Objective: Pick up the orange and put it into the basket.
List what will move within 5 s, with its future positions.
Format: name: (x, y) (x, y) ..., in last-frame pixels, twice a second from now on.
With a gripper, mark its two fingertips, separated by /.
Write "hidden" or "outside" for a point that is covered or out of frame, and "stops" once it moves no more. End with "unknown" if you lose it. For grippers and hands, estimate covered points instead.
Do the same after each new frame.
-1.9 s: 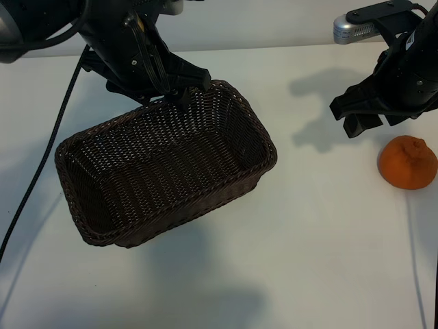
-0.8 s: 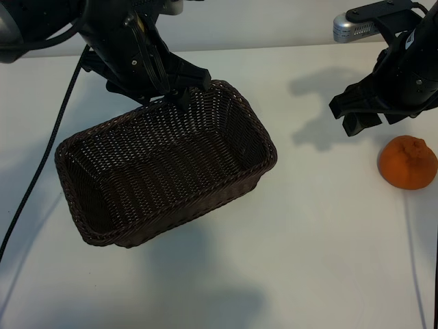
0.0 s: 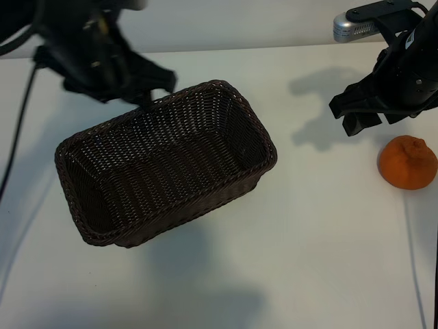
dark brown wicker basket: (166, 164) (166, 164) (166, 164) (166, 164) (166, 164) (167, 165) (177, 172) (178, 179) (178, 187) (188, 165) (200, 143)
robot's left gripper: (115, 96)/(152, 103) (43, 159)/(85, 157) (27, 178)/(65, 165) (65, 192)/(98, 179) (79, 207)/(111, 194) (85, 209)/(117, 197) (92, 205)/(115, 195) (90, 197)/(114, 188) (95, 175)/(116, 163) (103, 157)/(120, 146) (112, 137)/(128, 126)

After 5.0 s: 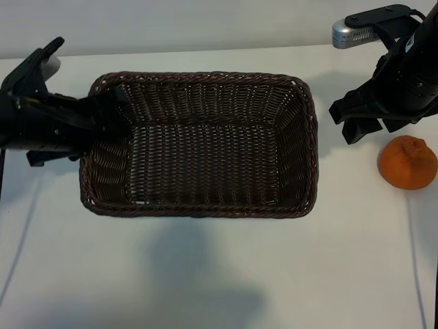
dark brown wicker basket: (199, 145) (206, 126) (218, 112) (230, 114) (231, 119) (234, 124) (236, 127) stops
robot's left gripper: (113, 139)/(128, 128) (118, 112)/(133, 102) (145, 103)/(159, 92) (156, 113)/(169, 102) (158, 123)/(171, 112) (159, 124)/(172, 113) (147, 115)/(176, 96) (111, 81)/(144, 71) outside/(3, 74) outside outside

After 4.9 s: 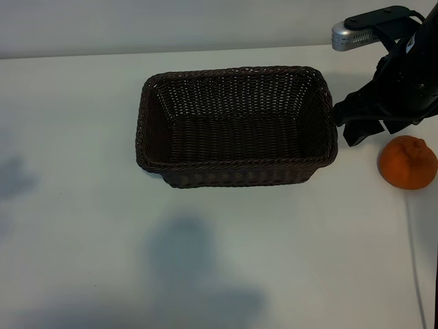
orange: (408, 162) (408, 162) (408, 162) (408, 162) (408, 162) (408, 162) (408, 163) (409, 163) (416, 132) (424, 97) (399, 88)
robot's right gripper: (351, 139)/(386, 129) (351, 138)/(385, 128) (351, 138)/(385, 127) (349, 134)/(383, 123) (359, 128)/(390, 119) (387, 136)/(419, 131) (399, 151)/(431, 149) (409, 159)/(414, 158) (433, 110)/(437, 110) outside (391, 72)/(396, 71)

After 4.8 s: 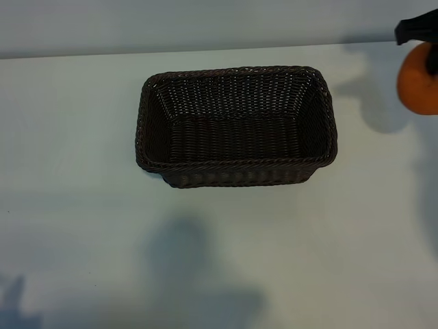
orange: (428, 79) (368, 98) (308, 116) (274, 129) (273, 134) (271, 139) stops
robot's right gripper: (433, 67)/(437, 66) (346, 78)/(350, 77) (274, 97)/(278, 95) (268, 121)/(272, 120) (262, 130)/(272, 126) (249, 111)/(274, 101) (311, 50)/(339, 44) (422, 29)/outside outside outside outside

